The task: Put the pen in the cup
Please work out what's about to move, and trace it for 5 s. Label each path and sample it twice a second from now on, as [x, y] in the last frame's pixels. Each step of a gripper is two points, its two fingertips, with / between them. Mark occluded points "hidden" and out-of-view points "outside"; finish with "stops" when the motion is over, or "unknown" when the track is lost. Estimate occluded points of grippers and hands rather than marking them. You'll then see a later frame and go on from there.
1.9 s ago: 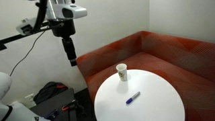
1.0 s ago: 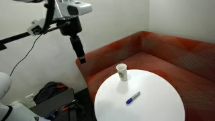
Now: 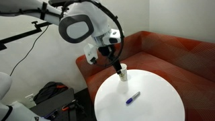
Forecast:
grey marker pen with blue cap: [133, 98] [133, 98] [133, 98] [133, 98] [133, 98] [133, 98] [133, 98] [133, 98] [134, 98] [134, 95] [133, 89]
gripper: [119, 72]/[113, 64] [125, 84]/[118, 75] [129, 90]/[122, 81] [129, 91]/[122, 81] [133, 95]/[125, 86] [140, 99]/[130, 91] [142, 100]/[132, 92] [140, 99]/[134, 94] [139, 97]/[137, 96] [140, 95]/[138, 93] [142, 88]/[140, 86]

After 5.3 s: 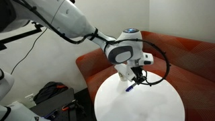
grey marker pen with blue cap: [133, 85] [131, 88] [130, 90] [132, 87] [136, 82] [135, 76] [131, 72] [127, 67] [124, 62] [120, 57] [117, 57]
gripper: [139, 84]/[137, 82] [135, 85]/[133, 83] [133, 88]/[130, 87] [134, 86]/[131, 85] [138, 79]/[135, 79] [137, 73]/[134, 74] [131, 68]/[129, 69] [127, 64]/[125, 65] [123, 58]/[121, 59] [119, 54]/[117, 55] [114, 54]/[112, 55]

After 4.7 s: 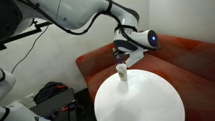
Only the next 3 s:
grey marker pen with blue cap: [117, 56] [116, 58] [116, 60] [118, 61] [120, 65] [122, 73] [122, 73]
gripper: [117, 53]/[115, 54] [113, 56]/[111, 57] [114, 57]/[113, 58] [117, 58]/[115, 60] [118, 60]/[117, 62] [120, 58]/[115, 63] [121, 54]/[114, 60]

